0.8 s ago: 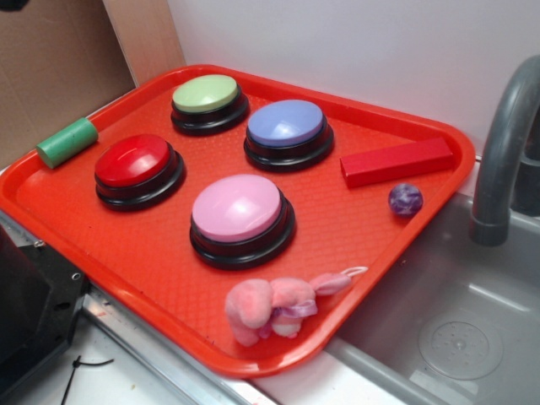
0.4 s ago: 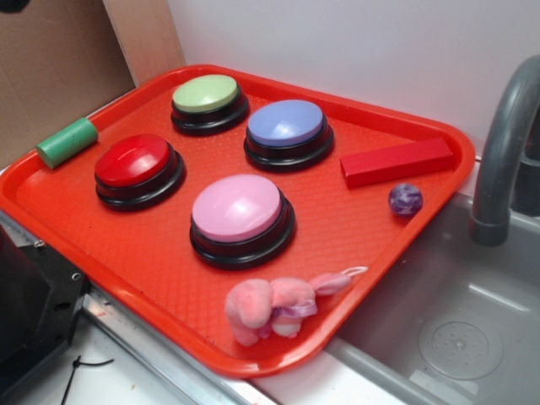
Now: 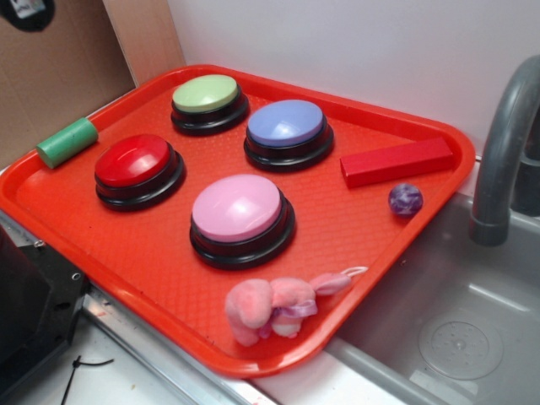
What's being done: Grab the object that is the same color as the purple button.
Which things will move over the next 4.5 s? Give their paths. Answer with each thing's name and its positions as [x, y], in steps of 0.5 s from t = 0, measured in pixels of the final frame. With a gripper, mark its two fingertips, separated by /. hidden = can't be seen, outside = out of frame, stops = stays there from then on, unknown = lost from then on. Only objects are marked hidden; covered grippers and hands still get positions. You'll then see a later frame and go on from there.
robot's right gripper: [30, 32]/[61, 58] [132, 44]/[134, 87] [250, 68]/[222, 121] [330, 102]/[287, 150] [376, 137]/[336, 181] [412, 184]/[373, 227] [438, 212]/[398, 255] [444, 226]/[414, 260] [410, 216]/[388, 245] [283, 126]/[285, 148]

